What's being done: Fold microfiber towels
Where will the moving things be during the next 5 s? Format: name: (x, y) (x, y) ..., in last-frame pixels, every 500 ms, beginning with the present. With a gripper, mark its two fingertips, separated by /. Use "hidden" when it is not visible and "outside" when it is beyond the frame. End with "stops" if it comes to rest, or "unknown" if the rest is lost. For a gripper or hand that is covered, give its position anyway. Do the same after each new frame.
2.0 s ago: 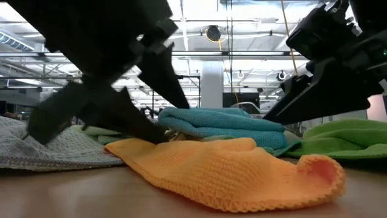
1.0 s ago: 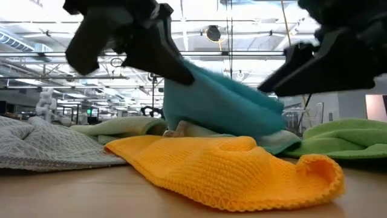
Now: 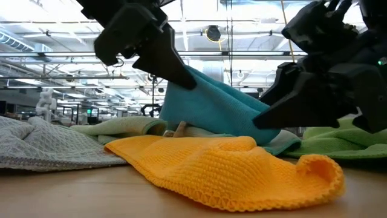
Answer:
teal towel: (218, 111) (215, 100) (198, 106) (200, 115) (200, 119) (200, 120) (200, 120) (201, 120) (199, 112) (198, 101) (193, 94)
robot's left gripper: (194, 86)/(194, 86) (189, 76)/(189, 76) (175, 83)/(175, 83) (174, 97)/(175, 99) (170, 76)/(171, 78) (175, 95)/(170, 105) (182, 105)/(179, 118) (180, 104)/(175, 127) (180, 119)/(178, 126) (182, 94)/(182, 94) (180, 78)/(180, 78)
robot's right gripper: (254, 124)/(249, 115) (248, 99)/(247, 99) (222, 97)/(222, 97) (223, 110)/(223, 110) (224, 117)/(226, 116) (221, 104)/(223, 104) (222, 99)/(224, 100) (224, 98)/(225, 99) (227, 95)/(227, 96) (247, 92)/(241, 81) (219, 78)/(221, 64)

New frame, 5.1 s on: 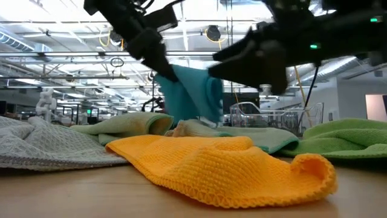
teal towel: (191, 94) (185, 90) (180, 82) (177, 79) (180, 68) (212, 68) (244, 72) (254, 86) (254, 100) (250, 107) (250, 113)
robot's left gripper: (177, 80)/(177, 80) (176, 79)/(176, 79) (171, 68)/(171, 68) (163, 74)/(163, 74) (170, 65)/(166, 66) (162, 70)/(161, 71) (152, 77)/(154, 78) (149, 79)/(151, 80) (147, 85)/(150, 87) (155, 80)/(158, 81) (156, 80)/(159, 81)
robot's right gripper: (206, 72)/(213, 59) (172, 92)/(193, 73) (189, 99)/(197, 90) (190, 83)/(192, 82) (196, 64)/(196, 64) (226, 59)/(226, 59) (252, 62)/(252, 62) (259, 74)/(259, 73) (254, 90)/(254, 89) (251, 97)/(251, 96) (249, 109)/(249, 109)

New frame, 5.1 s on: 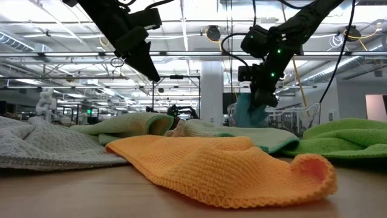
teal towel: (250, 114) (253, 116) (256, 117) (258, 117) (259, 118) (259, 122) (258, 124) (259, 124) (257, 124) (254, 123) (251, 123)
clear plastic bin: (274, 122) (274, 122) (274, 122) (274, 122) (274, 122) (274, 122) (274, 122) (274, 122) (272, 122) (269, 122) (265, 122)
robot's left gripper: (156, 80)/(159, 81) (156, 79)/(159, 80) (156, 79)/(159, 80) (157, 79)/(159, 81) (157, 79)/(160, 80) (160, 77)/(163, 78) stops
robot's right gripper: (250, 110)/(250, 110) (256, 117)/(255, 115) (259, 115)/(257, 112) (262, 104)/(261, 106) (262, 98)/(262, 99) (256, 123)/(256, 123) (255, 123)/(255, 123) (253, 105)/(253, 105) (250, 133)/(250, 133) (244, 118)/(244, 118) (240, 126)/(240, 126)

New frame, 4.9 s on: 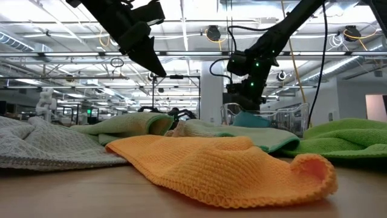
robot's left gripper: (163, 75)/(165, 76) (163, 75)/(165, 76) (169, 71)/(171, 71) (169, 71)/(171, 71) (169, 71)/(171, 70) (173, 63)/(175, 61) (182, 78)/(185, 76) (221, 102)/(232, 105) (216, 104)/(231, 114) (225, 109)/(237, 119) (225, 138)/(227, 142)
robot's right gripper: (243, 124)/(243, 124) (240, 114)/(240, 114) (243, 115)/(243, 115) (244, 127)/(244, 127) (249, 112)/(249, 112) (257, 65)/(257, 65) (259, 77)/(259, 77) (271, 76)/(271, 76) (284, 77)/(284, 77) (307, 92)/(307, 92) (311, 89)/(311, 89)

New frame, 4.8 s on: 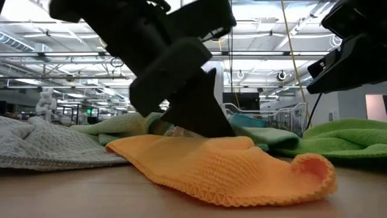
pale green towel with green trim: (238, 137) (236, 119) (220, 94) (217, 82) (221, 79) (221, 78) (221, 78) (227, 78) (215, 82) (208, 85) (203, 88)
robot's left gripper: (226, 131)/(233, 142) (219, 109)/(220, 110) (209, 22)/(210, 21) outside outside (225, 18)/(226, 16) outside outside outside outside outside
robot's right gripper: (311, 89)/(311, 89) (301, 84)/(301, 84) (268, 72)/(263, 74) (223, 77)/(228, 81) (242, 89)/(242, 90) (236, 42)/(242, 51) (240, 72)/(243, 71) (291, 80)/(289, 81) (258, 60)/(259, 62) (199, 86)/(210, 92) (171, 88)/(189, 88)

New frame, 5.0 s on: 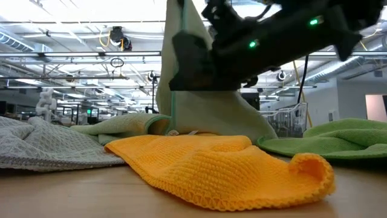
pale green towel with green trim: (203, 88) (201, 88) (191, 89) (185, 91) (174, 95) (163, 98) (159, 98) (156, 96) (171, 93) (194, 80) (189, 70)
orange towel: (221, 171) (221, 171) (221, 171) (221, 171) (221, 171) (221, 171) (221, 167) (223, 163) stops
gray towel: (48, 145) (48, 145) (48, 145) (48, 145) (48, 145) (48, 145) (51, 145) (55, 144) stops
robot's left gripper: outside outside (159, 3)/(159, 3) (147, 15)/(148, 15) (143, 27)/(144, 28) (143, 35)/(143, 35) (144, 35)/(145, 35) (144, 33)/(145, 33) (141, 27)/(141, 28) (148, 21)/(148, 22) outside
robot's right gripper: (171, 88)/(189, 88) (190, 116)/(192, 116) (196, 132)/(198, 131) (208, 131)/(214, 119) (217, 127)/(220, 113) (181, 119)/(190, 115) (180, 137)/(190, 132) (192, 133)/(193, 133) (219, 88)/(219, 88) (233, 16)/(233, 16) (243, 9)/(243, 9)

